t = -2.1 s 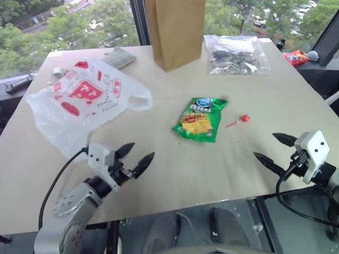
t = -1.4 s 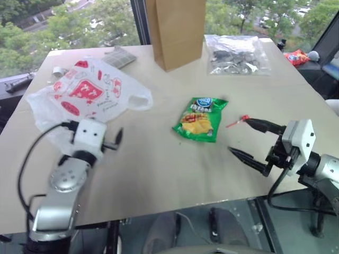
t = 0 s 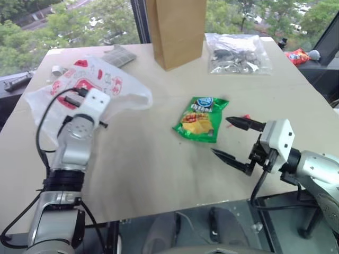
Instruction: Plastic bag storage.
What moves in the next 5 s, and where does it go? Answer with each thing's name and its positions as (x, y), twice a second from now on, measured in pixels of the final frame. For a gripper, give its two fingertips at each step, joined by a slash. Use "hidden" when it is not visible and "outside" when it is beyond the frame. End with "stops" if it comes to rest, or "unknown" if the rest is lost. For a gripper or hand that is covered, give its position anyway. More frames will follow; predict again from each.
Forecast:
white plastic bag with red print: (84, 97) (87, 97) (93, 99) (94, 99) (95, 97) (109, 100) (136, 113) (143, 114) (143, 116) (153, 117) (156, 116)
green chip packet: (200, 120) (199, 120) (197, 120) (191, 120) (154, 121) (144, 120) (171, 109) (161, 117) (158, 107) hidden hidden
left gripper: (89, 101)/(97, 104) (84, 83)/(89, 86) (101, 83)/(103, 86) (102, 81)/(105, 84) (112, 72)/(115, 75) (130, 78)/(133, 81) (157, 84)/(160, 86) (165, 95)/(169, 97) (168, 104)/(171, 106) (190, 105)/(194, 107) (190, 96)/(194, 99)
right gripper: (210, 148)/(225, 119) (206, 131)/(219, 115) (202, 118)/(212, 118) (195, 121)/(198, 122) (158, 119)/(161, 120) (145, 118)/(149, 119) (170, 109)/(174, 110) (158, 116)/(161, 116) (165, 103)/(169, 100) (183, 108)/(192, 95) (185, 107)/(198, 90)

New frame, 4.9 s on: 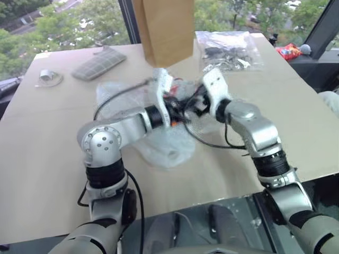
white plastic bag with red print: (156, 116) (155, 116) (163, 116) (163, 116) (162, 116) (162, 116) (162, 116) (158, 116) (156, 118) (154, 115) (159, 116)
green chip packet: hidden (157, 116) (160, 116) (161, 116) (161, 115) (162, 114) (162, 114) (161, 114) (154, 108) (153, 107) (166, 111)
red lollipop: hidden hidden (236, 119) (237, 120) (237, 120) (237, 124) (237, 123) (186, 121) (174, 109) (176, 104) (179, 111)
left gripper: (197, 98)/(201, 101) (160, 87)/(163, 89) (153, 83)/(156, 84) (152, 83)/(156, 85) (149, 83)/(152, 84) (147, 83)/(151, 84) (147, 83)/(151, 84) (147, 80)/(151, 81) (153, 85)/(158, 87) (145, 83)/(149, 85) (144, 81)/(156, 86)
right gripper: (186, 106)/(199, 89) (179, 110)/(195, 93) (203, 116)/(220, 98) (235, 122)/(250, 111) (230, 118)/(244, 112) (234, 117)/(237, 115) (233, 113)/(238, 111) (174, 106)/(178, 103) (166, 101)/(169, 98) (162, 99)/(176, 89) (180, 100)/(201, 83)

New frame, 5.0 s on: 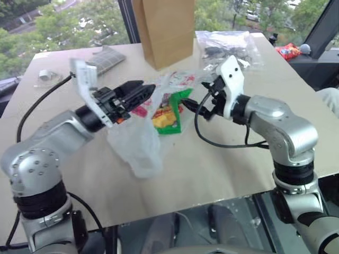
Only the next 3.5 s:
white plastic bag with red print: (159, 116) (172, 125) (172, 125) (173, 124) (178, 113) (186, 100) (195, 108) (201, 114)
green chip packet: (166, 111) (168, 113) (168, 113) (170, 113) (175, 111) (184, 107) (190, 108) (195, 108)
left gripper: (144, 81)/(156, 86) (160, 99)/(169, 108) (162, 133)/(168, 146) (162, 173)/(168, 188) (164, 134)/(172, 144) (163, 78)/(168, 81) (160, 104)/(168, 107) (141, 121)/(160, 129)
right gripper: (180, 100)/(201, 83) (184, 132)/(204, 116) (196, 148)/(210, 128) (223, 144)/(240, 129) (232, 101)/(245, 96) (238, 74)/(246, 70) (235, 110)/(252, 101) (242, 140)/(264, 124)

